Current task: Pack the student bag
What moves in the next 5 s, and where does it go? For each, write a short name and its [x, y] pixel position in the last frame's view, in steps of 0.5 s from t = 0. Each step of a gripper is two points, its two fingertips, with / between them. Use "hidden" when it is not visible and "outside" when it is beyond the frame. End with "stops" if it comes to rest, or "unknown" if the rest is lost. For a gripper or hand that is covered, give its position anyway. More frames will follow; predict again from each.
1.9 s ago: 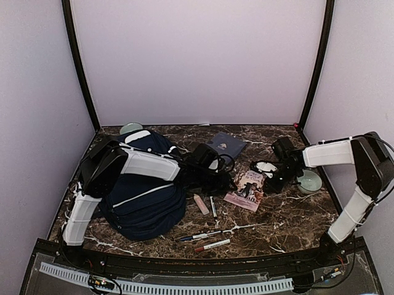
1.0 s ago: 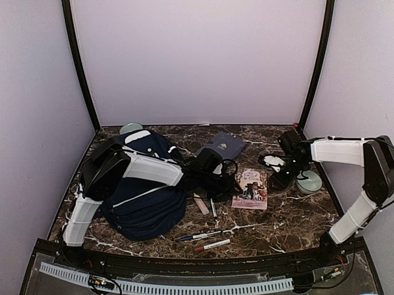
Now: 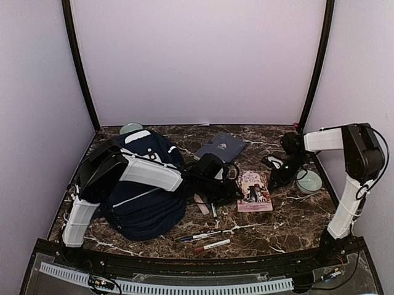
pink illustrated paperback book: [254, 191] [253, 191] [252, 190] [254, 190] [255, 190] [252, 185] [247, 181] [236, 183] [229, 187] [228, 157] [226, 131]
left gripper: [244, 195]/[239, 199] [244, 191]/[239, 196] [244, 187]/[240, 193] [246, 188]/[241, 195] [254, 190]/[248, 196] [256, 184]/[250, 190] [257, 177]/[251, 185] [241, 180]/[236, 187] [233, 188]/[229, 194] [229, 164]/[226, 170] [225, 144]/[223, 149]
right gripper: [268, 187]/[272, 189] [267, 187]/[270, 189] [265, 187]/[268, 189] [265, 187]/[268, 189] [265, 187]/[268, 189] [265, 185]/[268, 188] [259, 185]/[263, 187] [253, 188]/[257, 190] [259, 188]/[263, 189] [255, 159]/[259, 162] [250, 138]/[253, 141]

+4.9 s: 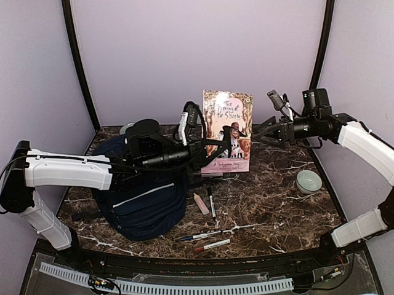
pink illustrated paperback book: [227, 132] [221, 131] [218, 130] [217, 130] [216, 132] [222, 140] [225, 150] [226, 156] [227, 157] [227, 158] [223, 154]
left gripper: [227, 144]/[224, 149] [222, 144]/[219, 148] [219, 143]/[217, 147] [219, 142]/[216, 146] [216, 144]/[213, 148] [184, 179]/[180, 185] [165, 209]/[159, 210] [161, 220]/[156, 217] [166, 218]/[160, 215] [166, 214]/[162, 212] [161, 197]/[157, 196]
right gripper: [251, 136]/[254, 140] [244, 145]/[248, 144] [237, 149]/[241, 147] [230, 151]/[234, 148] [228, 152]/[231, 151] [234, 159]/[236, 158] [237, 168]/[240, 167] [239, 173]/[241, 172] [240, 175]/[242, 174] [239, 175]/[242, 174] [235, 171]/[238, 169]

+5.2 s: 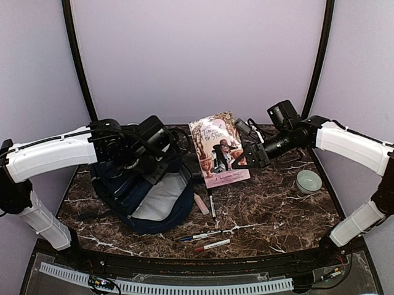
pink illustrated paperback book: [219, 149] [195, 190] [162, 192] [152, 189] [145, 188] [145, 189] [144, 190] [144, 191] [143, 191] [140, 187] [132, 181]
left gripper: [155, 183]/[152, 181] [143, 170]/[140, 169] [145, 176]/[142, 175] [147, 177]/[144, 176] [148, 178]/[144, 176] [145, 178]/[142, 176] [139, 177]/[136, 176] stops
right gripper: [231, 166]/[234, 165] [211, 200]/[213, 198] [174, 200]/[176, 197] [162, 196]/[163, 194] [155, 194]/[156, 191] [168, 199]/[163, 192] [182, 196]/[178, 192] [173, 202]/[169, 199] [166, 214]/[162, 211] [161, 210]/[158, 207] [153, 202]/[150, 199]

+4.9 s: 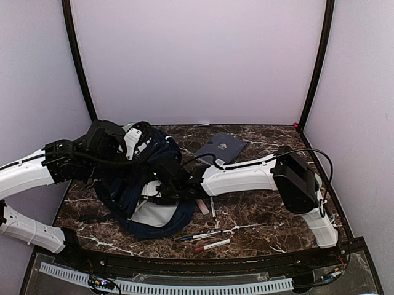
navy plastic-wrapped notebook: [221, 149] [221, 149] [221, 149] [221, 149] [221, 149] [221, 149] [222, 150] [225, 152] [234, 157] [240, 174] [238, 187]
left gripper: [141, 179]/[138, 178] [141, 182]/[138, 181] [151, 197]/[147, 196] [190, 173]/[185, 177] [208, 148]/[203, 153] [206, 143]/[203, 147] [212, 147]/[207, 151] [218, 152]/[213, 156] [232, 159]/[226, 163] [243, 183]/[237, 187] [241, 198]/[235, 204]
right gripper: [151, 202]/[148, 199] [167, 204]/[164, 201] [198, 201]/[194, 198] [228, 173]/[224, 170] [239, 161]/[236, 158] [237, 166]/[234, 164] [237, 163]/[234, 161] [240, 161]/[237, 158] [246, 163]/[242, 160] [249, 173]/[245, 170] [248, 180]/[244, 178]

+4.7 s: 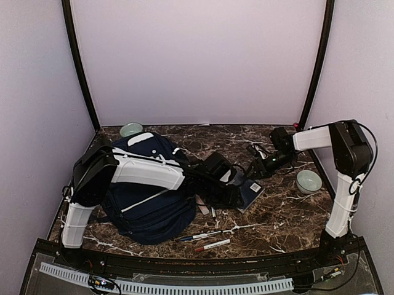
navy plastic-wrapped notebook: [239, 187] [237, 186] [235, 186] [234, 186] [233, 186] [232, 185] [233, 182] [233, 174] [218, 161] [202, 155] [193, 153]
left gripper: [243, 202]/[238, 206] [239, 195]/[233, 202] [235, 189]/[228, 198] [232, 187]/[226, 196] [232, 185]/[225, 196] [230, 185]/[223, 196] [230, 186]/[225, 194] [227, 180]/[224, 184] [208, 171]/[206, 174] [192, 167]/[190, 171] [184, 166]/[182, 169]
right gripper: [248, 179]/[244, 176] [248, 181]/[244, 179] [247, 184]/[243, 181] [247, 184]/[243, 182] [246, 185]/[242, 182] [245, 185]/[242, 183] [251, 178]/[247, 175] [263, 160]/[260, 157] [254, 155]/[253, 152] [227, 164]/[231, 162] [215, 166]/[219, 164]

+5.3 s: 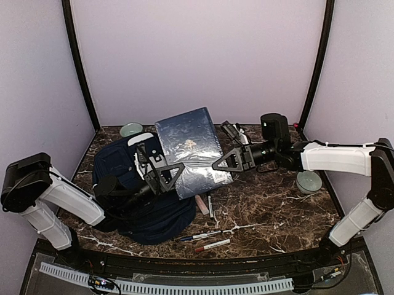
navy plastic-wrapped notebook: [194, 153] [202, 156] [224, 165] [232, 178] [233, 182] [233, 183] [233, 182] [234, 182] [233, 172] [220, 200] [189, 211]
left gripper: [184, 165]/[182, 168] [176, 166]/[172, 173] [169, 195]/[162, 199] [175, 227]/[168, 225] [178, 229]/[171, 227] [176, 221]/[170, 220] [180, 221]/[175, 220] [180, 219]/[176, 218] [171, 200]/[168, 199] [160, 182]/[157, 181] [156, 183]/[153, 182]
right gripper: [212, 167]/[215, 165] [220, 166]/[222, 165] [241, 176]/[244, 174] [249, 187]/[252, 185] [250, 191]/[252, 189] [250, 192]/[252, 190] [250, 192]/[252, 190] [250, 191]/[253, 189] [252, 182]/[254, 180] [242, 205]/[244, 202] [209, 212]/[210, 210]

